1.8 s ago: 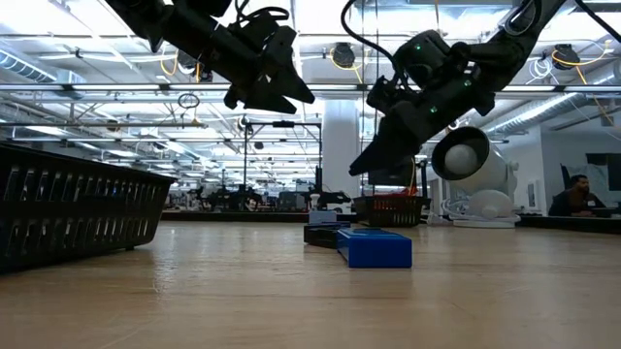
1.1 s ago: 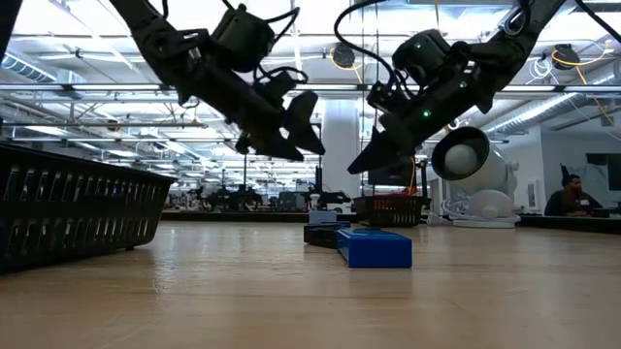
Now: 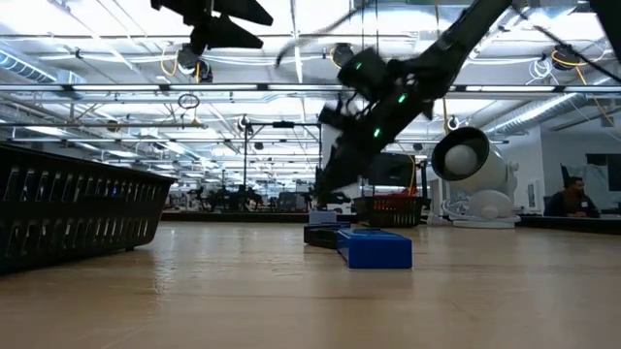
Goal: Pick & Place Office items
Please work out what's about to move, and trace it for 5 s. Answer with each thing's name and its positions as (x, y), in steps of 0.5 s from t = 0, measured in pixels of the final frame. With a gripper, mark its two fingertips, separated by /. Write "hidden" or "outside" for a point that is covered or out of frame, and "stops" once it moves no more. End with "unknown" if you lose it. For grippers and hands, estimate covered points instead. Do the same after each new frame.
small grey box: (323, 220) (321, 220) (319, 220) (322, 218) (325, 217) (326, 209) (327, 197) (328, 186) (344, 162) (363, 160) (372, 187)
robot's left gripper: (263, 42)/(272, 21) (263, 50)/(272, 31) (262, 52)/(272, 33) (259, 59)/(268, 39) (259, 58)/(269, 37) (259, 57)/(269, 37) (259, 57)/(269, 37) (259, 58)/(269, 37) (265, 70)/(276, 52) (273, 67)/(284, 48) (276, 61)/(287, 43)
robot's right gripper: (330, 180)/(334, 175) (332, 212)/(338, 204) (333, 217)/(338, 212) (324, 194)/(327, 188) (330, 196)/(337, 196) (340, 211)/(343, 211) (340, 212)/(344, 212) (339, 190)/(341, 192) (348, 159)/(352, 161) (371, 162)/(381, 163) (378, 189)/(390, 188)

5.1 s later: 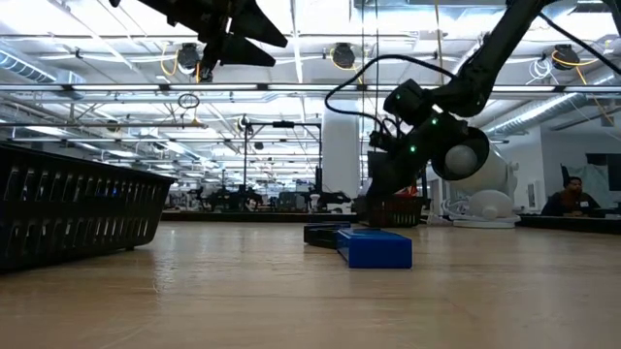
robot's left gripper: (276, 61)/(287, 43) (276, 61)/(287, 44) (276, 62)/(286, 44) (276, 61)/(287, 43) (276, 62)/(287, 43) (284, 77)/(293, 56) (326, 104)/(337, 87) (328, 100)/(339, 83) (328, 100)/(339, 84) (319, 120)/(332, 102) (293, 136)/(310, 120)
robot's right gripper: (380, 195)/(391, 193) (380, 197)/(392, 195) (375, 179)/(389, 178) (372, 127)/(384, 133) (380, 78)/(378, 103) (400, 58)/(385, 91) outside/(441, 30) (486, 33)/(468, 66) (479, 73)/(466, 98) (480, 92)/(467, 114) (480, 92)/(467, 114)

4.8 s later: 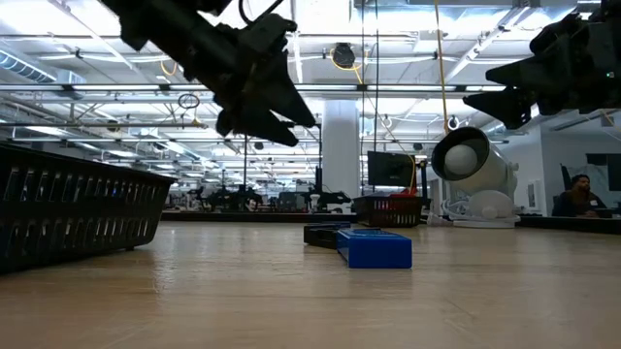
dark blue digital clock: (327, 233) (327, 233) (328, 233) (326, 229) (323, 226) (321, 223) (321, 223) (313, 215) (264, 114) (188, 63) (84, 122)
robot's left gripper: (299, 141)/(315, 123) (312, 167)/(340, 156) (322, 223)/(357, 218) (320, 227)/(338, 227) (301, 234)/(328, 238) (304, 232)/(324, 240) (314, 231)/(320, 237) (315, 232)/(316, 234) (284, 127)/(284, 125) (181, 72)/(178, 68) (71, 160)/(64, 157)

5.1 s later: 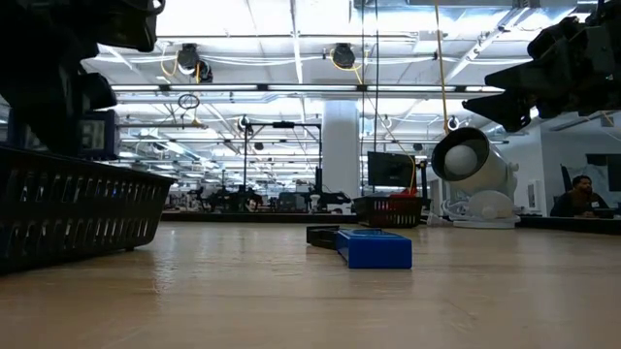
dark blue digital clock: (63, 134) (63, 210) (63, 225) stops
robot's left gripper: (78, 163)/(70, 158) (102, 169)/(85, 156) (183, 107)/(162, 79) outside (315, 64)/(287, 42) (356, 183)/(324, 189) (345, 98)/(329, 82) outside (141, 3)/outside (145, 24)/outside (154, 36)/outside
robot's right gripper: (480, 96)/(467, 118) (480, 96)/(467, 118) (480, 96)/(467, 118) (480, 96)/(467, 118) (480, 96)/(467, 118) (480, 96)/(467, 118) (480, 96)/(467, 118) (470, 94)/(465, 112) (468, 65)/(464, 104) (478, 1)/(459, 52) outside

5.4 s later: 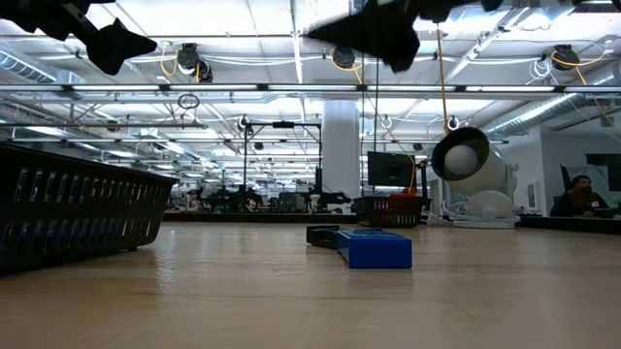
blue stapler: (375, 248) (375, 248) (385, 248) (432, 245) (467, 242) (460, 240) (453, 238) (361, 126) (297, 75) (288, 71) (286, 71)
robot's left gripper: (155, 44)/outside (156, 44)/outside (156, 44)/outside (156, 44)/outside (156, 44)/outside (156, 44)/outside (156, 43)/outside (191, 67)/(175, 11) (248, 95)/(249, 41) (296, 89)/(302, 33) (299, 79)/(303, 46)
robot's right gripper: outside/(314, 15) (290, 112)/(304, 142) (379, 138)/(381, 180) (444, 123)/(454, 151) (442, 176)/(473, 181) (452, 211)/(481, 210) (457, 201)/(471, 201) (373, 120)/(382, 123) (315, 85)/(323, 80) stops

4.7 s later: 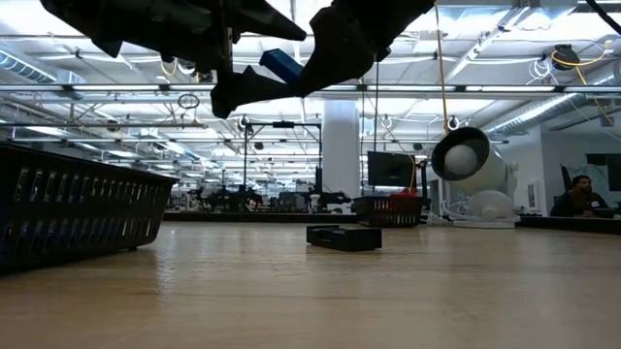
blue stapler: (288, 71) (285, 72) (276, 59) (214, 56) (117, 60) (40, 86) (20, 167) (30, 236) stops
robot's left gripper: (297, 89)/(305, 35) (299, 72)/(301, 58) (298, 56)/(298, 47) (232, 54)/(231, 47) (159, 63)/(154, 56) (49, 95)/(32, 84) (12, 158)/outside (46, 126)/(10, 105) outside outside (123, 52)/(105, 38)
robot's right gripper: (312, 86)/(321, 81) (313, 85)/(322, 80) (304, 81)/(322, 86) (345, 66)/(364, 75) (372, 27)/(381, 57) (377, 34)/(385, 62) (375, 37)/(383, 64) (374, 31)/(381, 60) (336, 30)/(351, 58) (336, 153)/(362, 161) (345, 182)/(371, 187)

